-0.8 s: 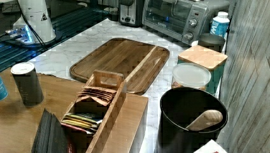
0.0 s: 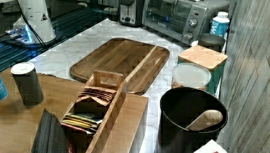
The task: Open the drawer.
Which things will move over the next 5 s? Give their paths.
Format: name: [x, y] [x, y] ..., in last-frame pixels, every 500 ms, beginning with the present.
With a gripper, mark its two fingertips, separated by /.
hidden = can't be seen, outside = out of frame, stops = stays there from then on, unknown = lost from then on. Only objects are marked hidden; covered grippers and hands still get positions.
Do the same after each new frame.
black robot gripper: outside outside [116, 16]/[129, 11] [101, 27]/[115, 19] [76, 44]/[92, 34] [83, 54]/[96, 43] [90, 64]/[100, 51] [90, 71]/[100, 57] [86, 76]/[97, 62] [79, 80]/[93, 66] [71, 84]/[90, 71]

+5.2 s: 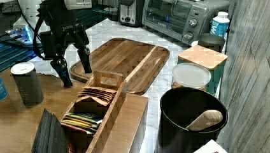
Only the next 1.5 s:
black robot gripper: [68, 86]/[88, 72] [72, 81]/[92, 68] [77, 76]/[96, 63] [81, 71]/[100, 59]

